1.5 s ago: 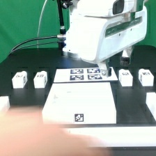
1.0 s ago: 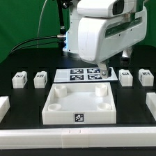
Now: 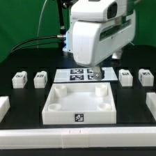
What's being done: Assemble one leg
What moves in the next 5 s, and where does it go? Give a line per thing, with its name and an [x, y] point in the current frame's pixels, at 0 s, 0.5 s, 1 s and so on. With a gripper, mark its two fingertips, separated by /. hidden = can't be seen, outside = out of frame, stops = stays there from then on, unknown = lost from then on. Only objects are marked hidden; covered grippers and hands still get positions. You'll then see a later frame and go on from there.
white square tabletop: [79, 103] [79, 103] [79, 103] [79, 103] [79, 103] [79, 103] [79, 103] [80, 102] [78, 101] [78, 101] [94, 104]
gripper: [101, 78]/[114, 68] [89, 77]/[96, 66] [90, 78]/[96, 66] [87, 80]/[87, 68] [86, 81]/[86, 69] [85, 88]/[85, 74] [86, 92]/[86, 78] [86, 87]/[86, 82] [86, 85]/[86, 84] [86, 85]/[86, 84] [96, 87]/[95, 85]

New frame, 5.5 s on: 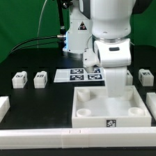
white square tabletop: [110, 108] [120, 112] stops
gripper: [110, 90]/[110, 89] [120, 94]/[119, 92] [120, 94]/[119, 92] [121, 100]/[118, 87] [122, 100]/[119, 86] [117, 85]/[117, 72] [112, 84]/[119, 72] [104, 81]/[123, 74] [118, 77]/[139, 73] [138, 73]/outside [133, 71]/[154, 67]

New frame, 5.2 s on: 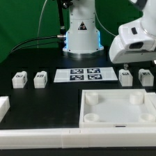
white table leg with tags: [146, 78] [146, 78] [146, 78] [146, 78] [147, 78] [148, 77] [149, 74] [147, 61] [148, 58] [149, 61] [141, 61]
gripper: [129, 68]/[150, 66] [135, 70]/[155, 69] [140, 73]/outside [139, 77]/outside [140, 79]/outside [145, 79]/[154, 78] [145, 78]/[154, 77] [143, 63]/[153, 63] [146, 60]/[155, 59] [148, 61]/outside [129, 54]/[141, 53]

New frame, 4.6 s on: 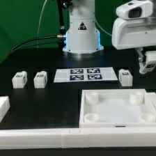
white table leg with tags: [149, 62] [140, 61] [130, 59] [137, 65] [147, 70] [152, 74] [154, 84] [151, 91] [150, 94] [150, 96] [149, 98]
gripper: [145, 61]/[155, 60] [125, 54]/[136, 52] [122, 55]/[134, 54] [131, 62]/[143, 60] [144, 66]/outside [143, 68]/[155, 66] [154, 77]/outside [146, 85]/outside [146, 87]/outside [144, 90]/outside [144, 92]/outside

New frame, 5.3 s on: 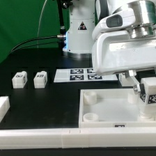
white table leg with tags: [148, 99] [147, 101] [147, 101] [147, 102] stops
gripper: [143, 93]/outside [142, 96]/[155, 94] [143, 96]/outside [134, 97]/outside [132, 96]/outside [131, 95]/outside [133, 96]/outside [137, 98]/outside [143, 96]/outside [141, 95]/outside [139, 93]/[154, 96]

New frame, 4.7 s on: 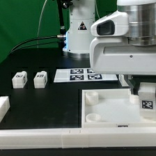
white table leg with tags: [147, 103] [148, 103] [148, 103] [150, 103] stops
gripper: [140, 95]/outside [139, 93]/[152, 97] [144, 91]/[150, 98] [143, 90]/[153, 100] [136, 90]/outside [133, 94]/outside [132, 96]/outside [141, 96]/outside [142, 95]/outside [144, 94]/outside [146, 93]/[154, 100]

